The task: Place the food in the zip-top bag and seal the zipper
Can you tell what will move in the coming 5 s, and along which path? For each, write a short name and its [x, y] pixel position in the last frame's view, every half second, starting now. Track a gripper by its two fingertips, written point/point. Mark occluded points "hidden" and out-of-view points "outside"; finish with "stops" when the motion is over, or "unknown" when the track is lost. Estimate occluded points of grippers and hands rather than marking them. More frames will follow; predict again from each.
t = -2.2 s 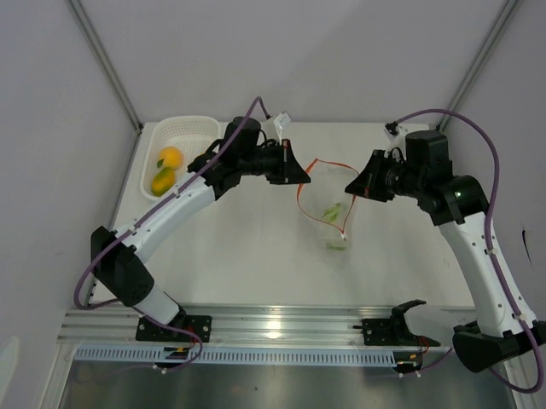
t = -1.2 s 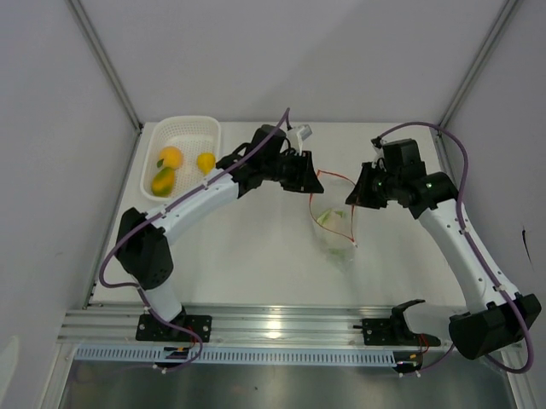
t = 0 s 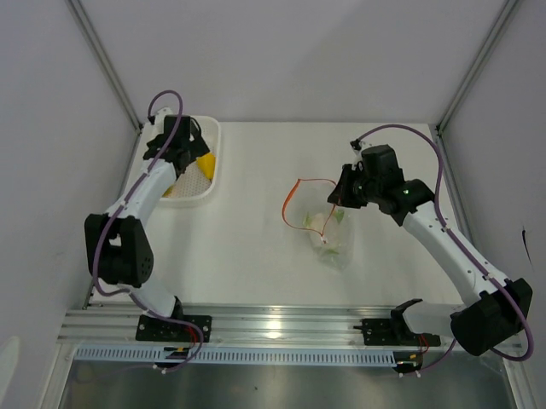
orange with green leaf: hidden [170, 158] [170, 158] [173, 157] [172, 156] [175, 155] [190, 154] [257, 170] [298, 195] [314, 197] [316, 202]
robot's left gripper: [174, 163]/[199, 149] [163, 148]/[186, 137] [158, 157]/[180, 146] [166, 163]/[186, 152] [166, 163]/[181, 152] [170, 164]/[185, 153] [179, 160]/[194, 148] [253, 175]/[268, 169] [288, 201]/[303, 201] [303, 204]/[320, 202] [305, 205]/[324, 203]

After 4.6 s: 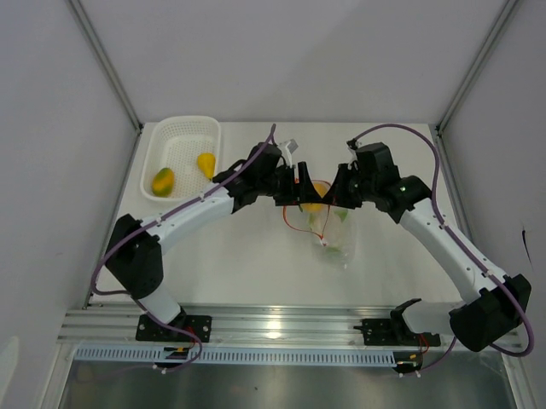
orange with green leaf: [316, 197] [317, 203] [332, 207] [334, 207] [332, 206] stops
robot's left gripper: [304, 203]/[321, 201] [303, 205]/[326, 203] [281, 201]/[305, 203] [219, 181]/[246, 173] [175, 170]/[200, 155] [156, 190]/[179, 175] [153, 192]/[174, 177] [154, 193]/[174, 178] [156, 190]/[173, 178] [163, 187]/[175, 178] [164, 187]/[175, 179]

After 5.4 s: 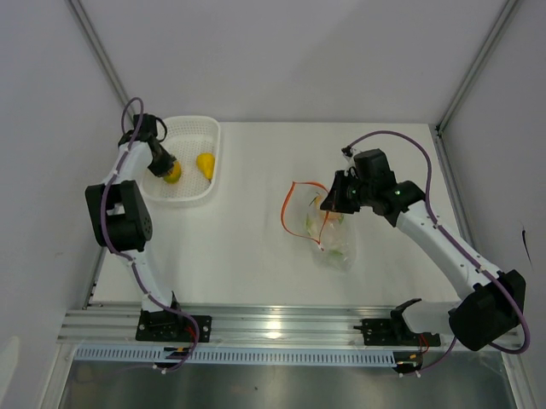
yellow-green mango: [171, 170] [169, 168] [169, 168] [168, 168] [167, 168] hidden hidden hidden [159, 166] [159, 166] hidden
yellow pear: [205, 164] [205, 164] [205, 164] [204, 165] [202, 166] [199, 167] [198, 168] [198, 168] [198, 168] [193, 168] [182, 168]
white perforated basket: [182, 159] [182, 159] [182, 159] [181, 160] [179, 161] [177, 161] [176, 162] [176, 162] [176, 162] [172, 162] [163, 161]
robot's left gripper: [169, 174]/[170, 173] [160, 179]/[180, 162] [161, 182]/[179, 164] [164, 184]/[180, 165] [162, 184]/[176, 164] [163, 188]/[175, 167] [158, 185]/[169, 162] [156, 184]/[163, 160] [155, 182]/[158, 156] [158, 183]/[160, 161] [159, 176]/[160, 163]

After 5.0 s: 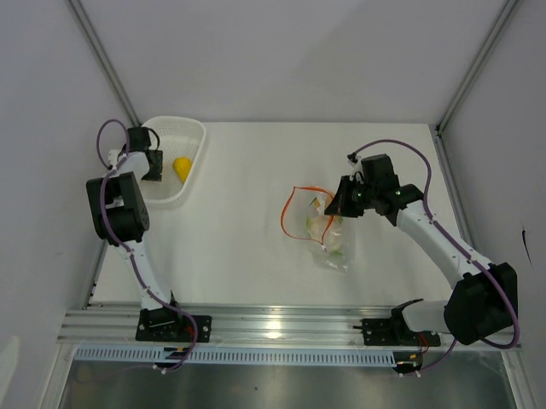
yellow-green mango: hidden hidden [161, 164] [161, 164] [160, 164] hidden hidden hidden [148, 165] stops
robot's left gripper: [159, 176]/[159, 162] [164, 180]/[165, 168] [166, 160]/[166, 160] [158, 176]/[164, 150] [158, 183]/[164, 159] [156, 179]/[162, 155] [154, 185]/[157, 161] [147, 179]/[150, 154] [146, 174]/[148, 152] [147, 180]/[149, 156] [148, 179]/[149, 160]

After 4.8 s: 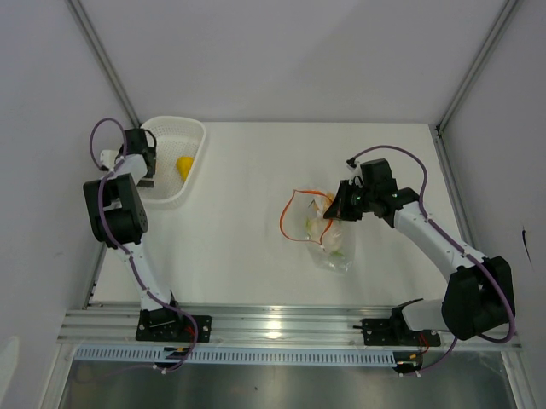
yellow-green mango: [148, 165] [150, 162] [154, 160] [158, 165] hidden hidden [171, 169] [174, 170] [178, 171] stops
yellow pear: [184, 167] [182, 167] [180, 167] [190, 158] [196, 154] [200, 153] stops
white perforated basket: [164, 161] [161, 161] [158, 162] [166, 164] [176, 163] [181, 163] stops
robot's left gripper: [148, 181]/[149, 159] [148, 169]/[148, 165] [165, 180]/[166, 178] [193, 184]/[193, 184] [212, 174]/[212, 174] [189, 167]/[204, 148] [151, 169]/[170, 152] [160, 169]/[182, 156] [163, 172]/[185, 159] [169, 178]/[190, 163] [173, 181]/[187, 169]

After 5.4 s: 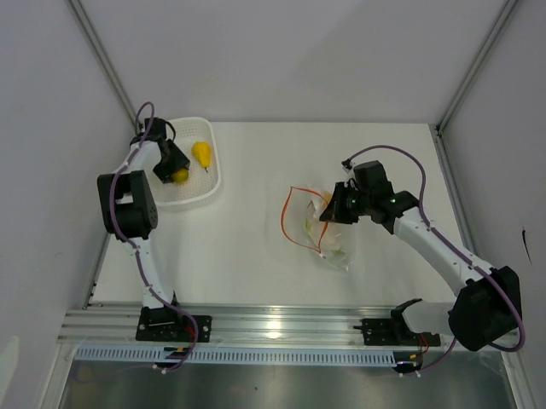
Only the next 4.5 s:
orange with green leaf: [328, 205] [333, 206] [335, 206] [336, 207] [338, 207] [339, 206] [340, 205] [337, 205] [334, 205] [332, 205]
yellow-green mango: [178, 172] [201, 169] [257, 177] [297, 193] [316, 206] [317, 215] [318, 220] [315, 221] [310, 221] [307, 220]
white vegetable with green leaves: [325, 235] [328, 233] [329, 233] [332, 234] [334, 234] [337, 235] [340, 235] [338, 235] [336, 234] [333, 233]
robot's left gripper: [174, 181]/[187, 170] [198, 178]/[212, 167] [281, 189]/[294, 188] [306, 219]/[319, 216] [311, 211]/[325, 206] [302, 208]/[322, 207] [250, 179]/[274, 173] [197, 176]/[219, 160] [181, 162]/[196, 145] [186, 152]/[201, 133]
robot's right gripper: [320, 218]/[320, 218] [324, 205]/[324, 205] [326, 204]/[326, 204] [329, 200]/[329, 200] [330, 201]/[330, 201] [330, 201]/[330, 201] [333, 200]/[333, 200] [329, 201]/[329, 201] [325, 201]/[325, 201] [324, 202]/[324, 202]

